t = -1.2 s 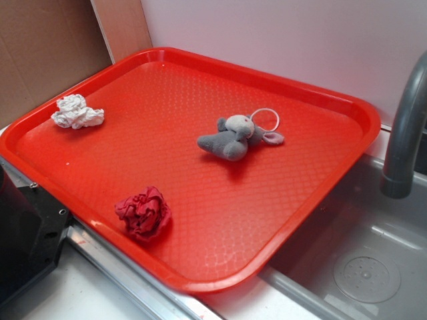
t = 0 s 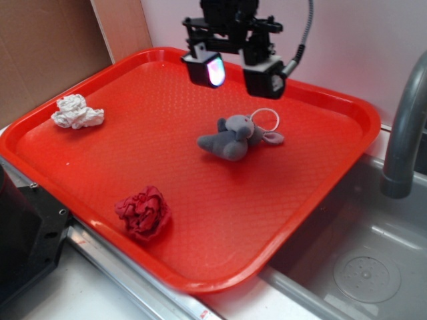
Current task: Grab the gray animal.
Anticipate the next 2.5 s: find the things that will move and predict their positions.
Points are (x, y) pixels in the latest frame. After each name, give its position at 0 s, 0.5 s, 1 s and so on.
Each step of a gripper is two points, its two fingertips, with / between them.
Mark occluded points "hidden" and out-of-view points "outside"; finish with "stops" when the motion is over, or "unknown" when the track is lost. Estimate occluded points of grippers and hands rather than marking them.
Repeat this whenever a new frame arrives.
gray plush animal: (238, 137) (238, 138) (238, 139) (229, 142) (159, 72) (92, 1)
robot's right gripper: (219, 85)/(266, 91) (218, 112)/(255, 126) (232, 128)/(262, 147) (240, 142)/(261, 164) (162, 63)/(184, 80) (72, 5)/(106, 8)

